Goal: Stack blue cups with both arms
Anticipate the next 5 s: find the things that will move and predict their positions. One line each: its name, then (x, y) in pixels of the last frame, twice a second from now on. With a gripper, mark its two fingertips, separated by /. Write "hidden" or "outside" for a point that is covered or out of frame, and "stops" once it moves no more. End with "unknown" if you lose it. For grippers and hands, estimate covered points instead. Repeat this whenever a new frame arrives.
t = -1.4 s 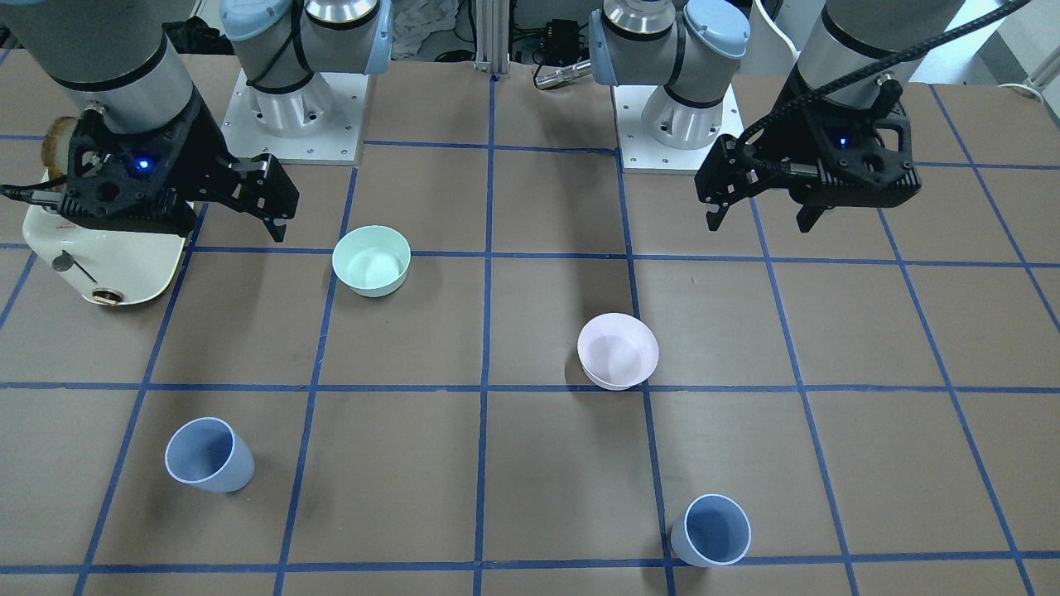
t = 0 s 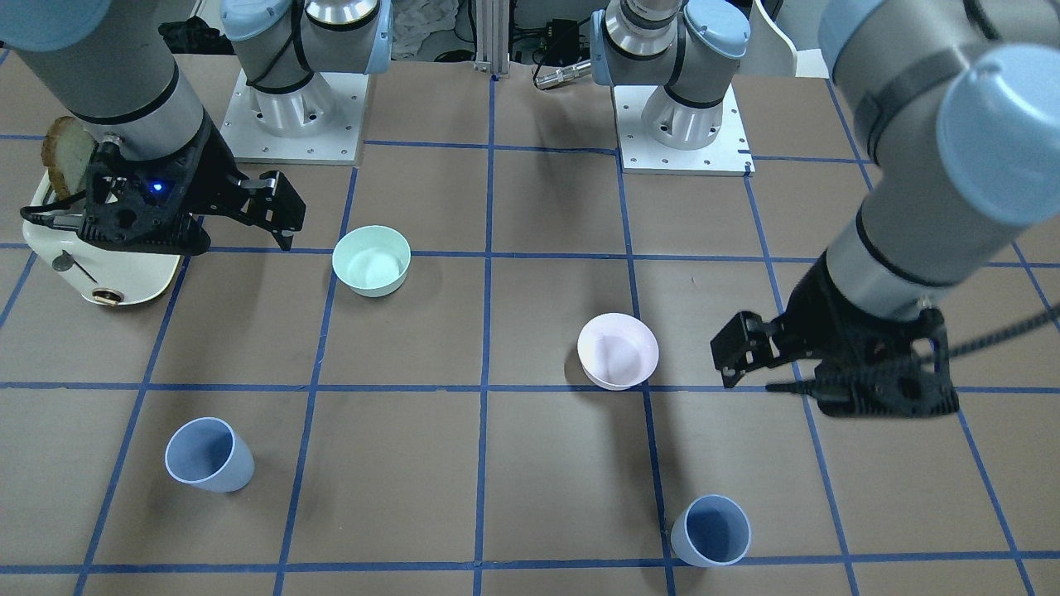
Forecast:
blue cup: (711, 531) (711, 531) (711, 531) (680, 515) (613, 479) (546, 443) (515, 384) (504, 311) (497, 306) stops
blue cup: (209, 455) (209, 455) (209, 455) (209, 455) (209, 455) (209, 455) (209, 455) (209, 455) (210, 453) (211, 449) (243, 426)
robot's left gripper: (813, 386)/(728, 386) (764, 529)/(686, 527) (717, 538)/(645, 534) (684, 529)/(660, 527) (666, 518)/(663, 518) (532, 450)/(528, 450) (474, 359)/(471, 359) (476, 302)/(473, 302) (469, 306)/(465, 306) (471, 310)/(462, 310) (499, 276)/(442, 276)
robot's right gripper: (287, 245)/(203, 240) (285, 253)/(201, 249) (269, 306)/(184, 305) (234, 372)/(150, 373) (219, 421)/(141, 426) (202, 462)/(125, 471) (191, 471)/(118, 480) (206, 469)/(138, 479) (200, 469)/(164, 474) (185, 465)/(182, 465) (199, 444)/(196, 445)

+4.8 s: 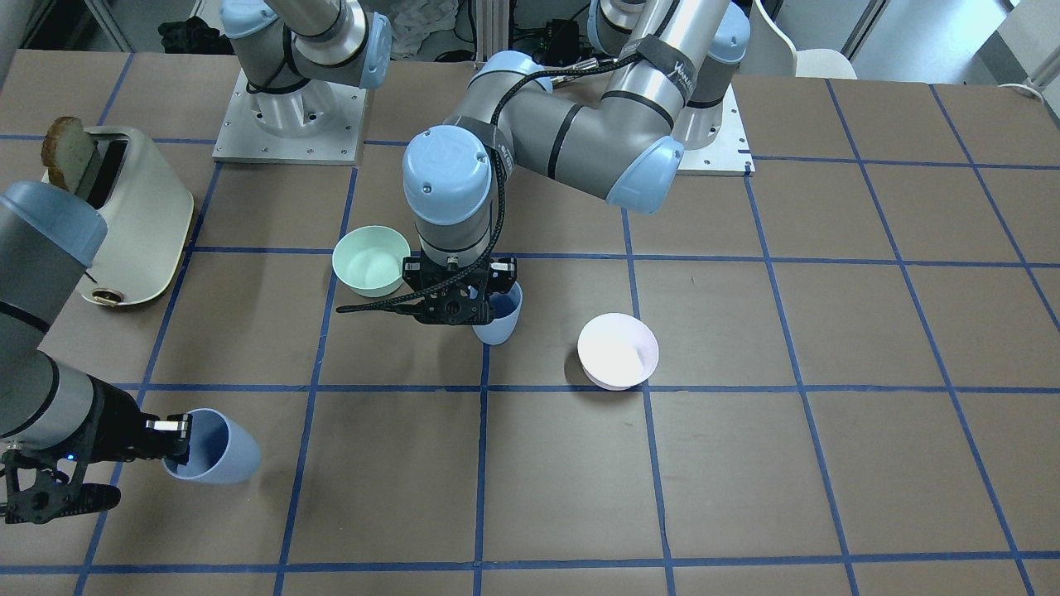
blue cup: (212, 447) (289, 396) (366, 344) (426, 308) (466, 289) (498, 276) (496, 281) stops
robot's left gripper: (485, 297)/(445, 297) (534, 240)/(463, 243) (658, 202)/(580, 204) (745, 231)/(665, 233) (748, 243)/(667, 244) stops
robot's right gripper: (187, 454)/(183, 455) (243, 417)/(239, 418) (331, 362)/(327, 362) (417, 299)/(413, 300) (468, 275)/(465, 276) (470, 275)/(467, 276) (471, 279)/(467, 279) (486, 277)/(448, 283) (452, 275)/(380, 280) (367, 231)/(289, 228) (320, 186)/(239, 183)

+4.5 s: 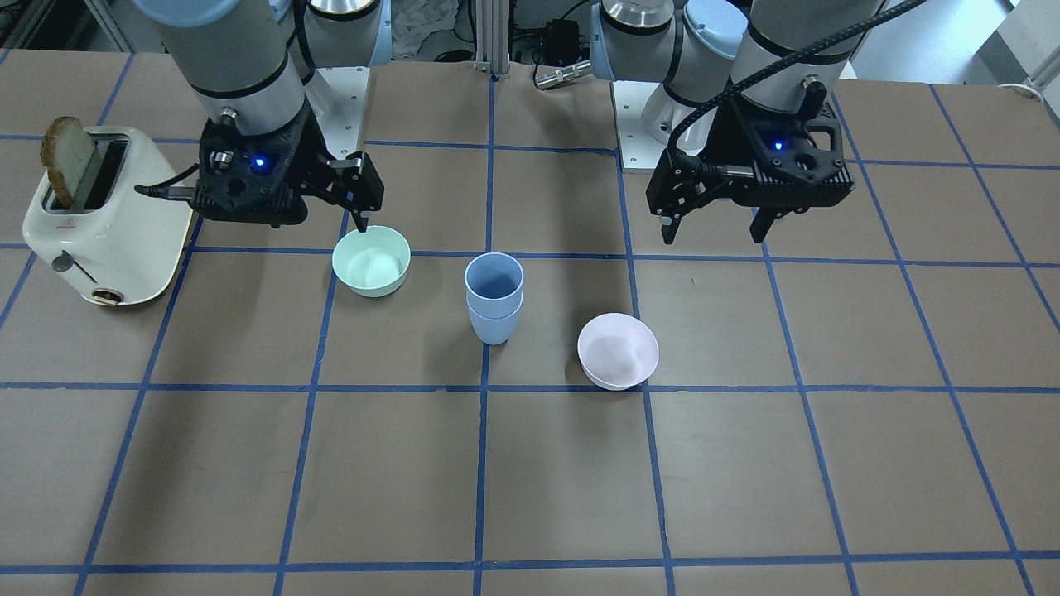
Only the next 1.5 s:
robot's right gripper: (365, 229)/(287, 226) (319, 186)/(238, 182) (311, 182)/(229, 177) (312, 182)/(230, 177)

